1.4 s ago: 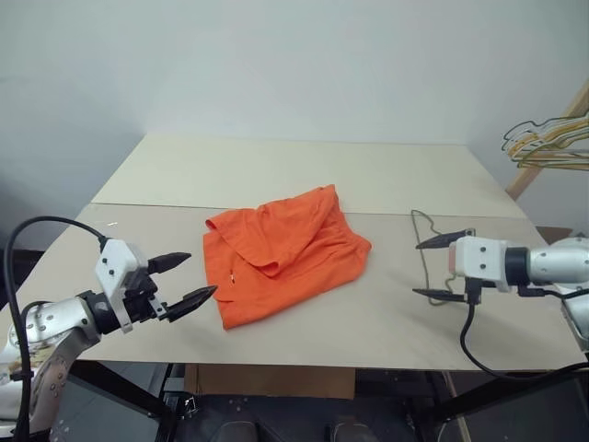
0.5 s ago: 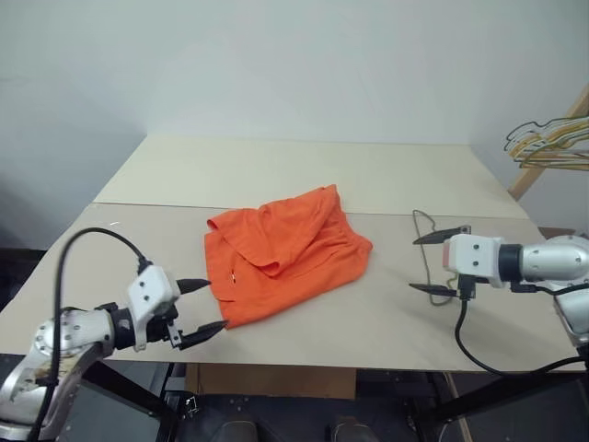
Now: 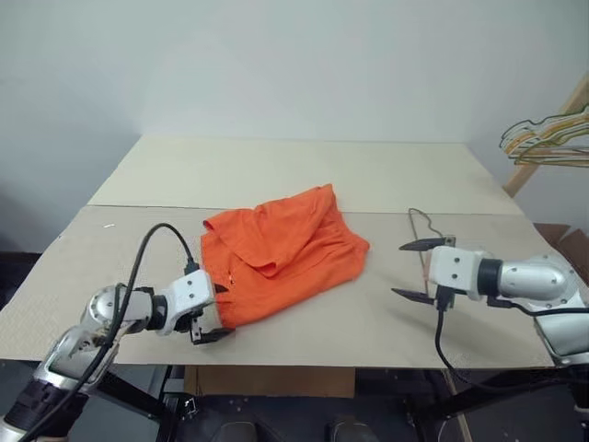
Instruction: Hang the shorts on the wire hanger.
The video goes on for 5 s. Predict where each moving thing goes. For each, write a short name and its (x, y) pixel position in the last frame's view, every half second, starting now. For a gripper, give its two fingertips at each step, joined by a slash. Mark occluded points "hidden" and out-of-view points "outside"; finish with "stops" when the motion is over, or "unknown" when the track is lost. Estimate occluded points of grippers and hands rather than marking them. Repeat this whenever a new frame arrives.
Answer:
orange shorts: (279, 254) (276, 251) (273, 248) (270, 245) (268, 245) (272, 246) (281, 241) (287, 123) (277, 205) (278, 260) (283, 280)
green wire hanger: (440, 255) (436, 253) (433, 250) (430, 249) (430, 249) (430, 249) (436, 251) (429, 247) (426, 245) (429, 248) (430, 249)
left gripper: (228, 289)/(236, 330) (226, 292)/(232, 319) (224, 294)/(229, 309) (220, 295)/(225, 300) (216, 293)/(221, 298) (212, 294)/(217, 298) (229, 239)/(233, 242) (186, 76)/(191, 83) (194, 226)/(196, 234) (207, 332)/(208, 339) (216, 343)/(213, 375)
right gripper: (399, 248)/(391, 289) (385, 246)/(380, 285) (371, 244)/(368, 281) (355, 244)/(356, 277) (343, 246)/(348, 269) (350, 264)/(353, 272) (356, 220)/(359, 225) (400, 71)/(398, 78) (364, 214)/(364, 221) (364, 292)/(365, 298) (378, 300)/(386, 328)

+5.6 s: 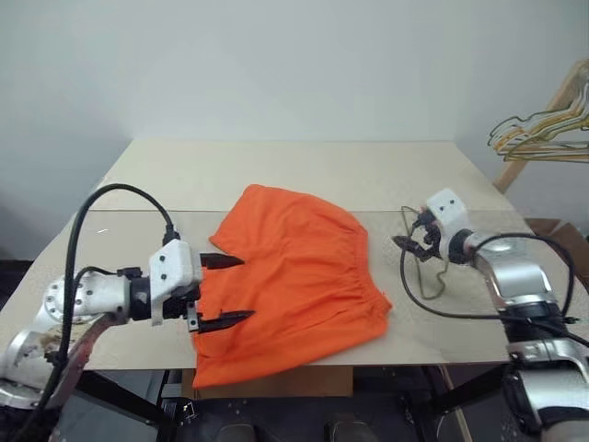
green wire hanger: (430, 249) (420, 246) (418, 246) (412, 236) (346, 115) (317, 118) (294, 123) (263, 118) (233, 113) (240, 119) (250, 125)
left gripper: (245, 262)/(255, 312) (264, 239)/(278, 289) (257, 256)/(269, 305) (258, 245)/(274, 292) (276, 122)/(282, 122) (277, 126)/(282, 125) (277, 131)/(282, 129) (243, 128)/(248, 129) (208, 126)/(214, 128) (213, 131)/(218, 134) (222, 134)/(227, 136)
right gripper: (413, 224)/(392, 239) (411, 247)/(394, 250) (401, 254)/(391, 257) (399, 251)/(389, 255) (349, 171)/(344, 174) (328, 180)/(324, 183) (311, 187)/(307, 191) (324, 214)/(323, 222) (336, 241)/(338, 253) (325, 242)/(326, 252) (314, 243)/(314, 250)

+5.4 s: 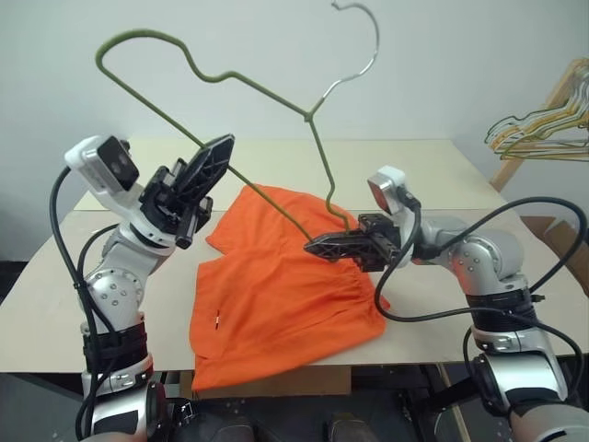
orange shorts: (283, 285) (281, 286) (279, 288) (276, 290) (272, 291) (267, 293) (270, 289) (279, 282) (276, 273) (270, 277) (263, 285)
green wire hanger: (258, 129) (322, 183) (401, 250) (425, 281) (407, 276) (390, 271) (376, 258) (372, 242) (357, 211) (329, 211) (306, 222)
left gripper: (229, 135)/(234, 138) (247, 186)/(253, 203) (268, 248)/(277, 284) (278, 278)/(286, 321) (277, 279)/(285, 322) (275, 281)/(284, 323) (273, 280)/(283, 322) (272, 280)/(283, 321) (276, 210)/(291, 254) (275, 172)/(283, 215) (273, 176)/(270, 212)
right gripper: (306, 244)/(304, 249) (357, 273)/(356, 278) (422, 310)/(422, 315) (442, 327)/(443, 331) (426, 320)/(427, 324) (411, 313)/(412, 317) (393, 299)/(393, 303) (377, 281)/(378, 285) (370, 261)/(370, 265) (360, 256)/(360, 261) (351, 257)/(351, 262)

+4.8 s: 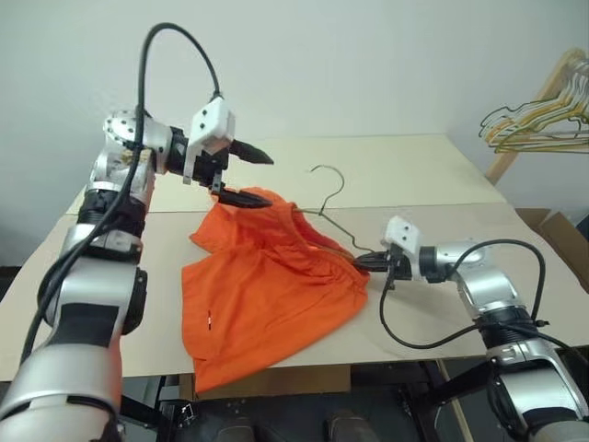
orange shorts: (265, 285) (261, 287) (258, 288) (252, 285) (246, 283) (245, 282) (247, 281) (260, 281) (278, 278) (290, 275) (294, 276)
green wire hanger: (308, 225) (302, 220) (296, 218) (283, 211) (276, 206) (276, 203) (274, 205) (271, 220) (275, 225) (290, 222) (295, 222)
left gripper: (273, 163)/(272, 203) (271, 190)/(272, 214) (265, 204)/(271, 215) (253, 200)/(258, 210) (246, 197)/(250, 207) (245, 194)/(250, 204) (243, 195)/(248, 205) (236, 206)/(240, 215) (238, 211)/(242, 218) (252, 210)/(256, 217) (258, 213)/(261, 221)
right gripper: (353, 260)/(353, 264) (349, 255)/(349, 259) (354, 251)/(352, 257) (389, 242)/(380, 255) (397, 252)/(386, 267) (364, 262)/(357, 271) (341, 267)/(337, 271) (360, 253)/(359, 258) (372, 235)/(370, 240) (363, 217)/(360, 223) (352, 214)/(350, 222)

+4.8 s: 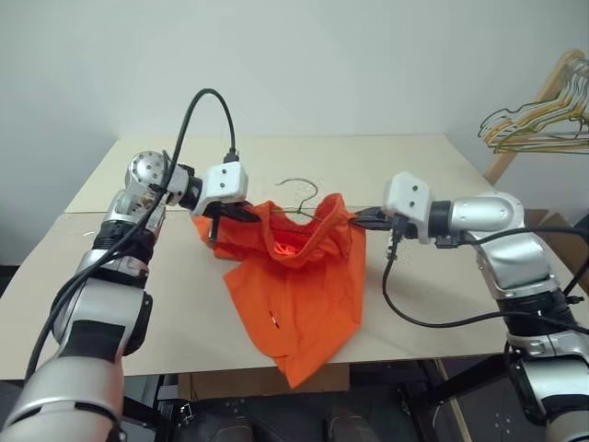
orange shorts: (292, 276) (299, 276) (304, 279) (303, 284) (303, 288) (314, 284) (329, 260) (329, 260) (330, 262) (334, 258) (362, 258)
green wire hanger: (294, 223) (296, 221) (299, 221) (301, 224) (303, 226) (309, 215) (337, 186) (337, 184) (337, 186) (342, 178) (386, 181)
left gripper: (257, 213)/(260, 220) (259, 213)/(263, 221) (261, 214)/(264, 224) (262, 214)/(266, 224) (264, 214)/(268, 224) (265, 195)/(263, 214) (243, 164)/(246, 205) (234, 192)/(237, 210) (231, 203)/(234, 208) (229, 202)/(231, 207) (212, 178)/(217, 196)
right gripper: (352, 215)/(350, 221) (354, 213)/(351, 224) (354, 216)/(352, 230) (354, 222)/(351, 238) (355, 228)/(350, 246) (357, 227)/(353, 234) (387, 203)/(384, 211) (388, 203)/(385, 211) (389, 205)/(386, 213) (394, 200)/(390, 207) (424, 206)/(420, 213)

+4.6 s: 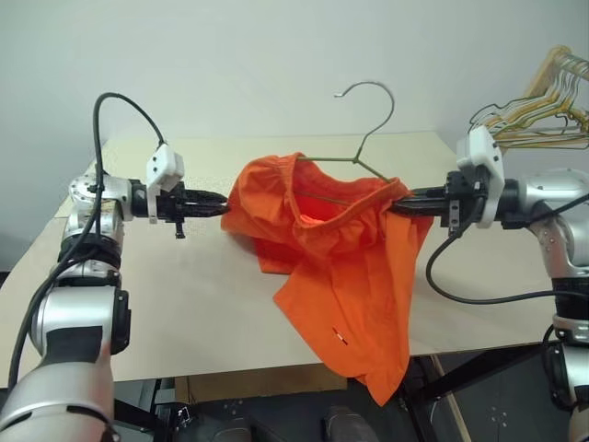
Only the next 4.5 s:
orange shorts: (334, 258) (368, 259) (403, 260) (482, 241) (525, 239) (530, 246) (531, 249) (530, 255) (529, 261) (532, 265)
green wire hanger: (342, 178) (396, 182) (450, 186) hidden hidden hidden hidden hidden hidden hidden
left gripper: (227, 198)/(229, 210) (208, 172)/(214, 193) (188, 147)/(199, 176) (211, 142)/(224, 172) (231, 150)/(245, 180) (241, 159)/(256, 187) (241, 161)/(256, 189) (237, 161)/(252, 190) (232, 168)/(248, 196) (207, 190)/(224, 215)
right gripper: (394, 200)/(390, 207) (431, 208)/(428, 214) (468, 216)/(465, 221) outside outside outside outside outside outside (457, 131)/(417, 160)

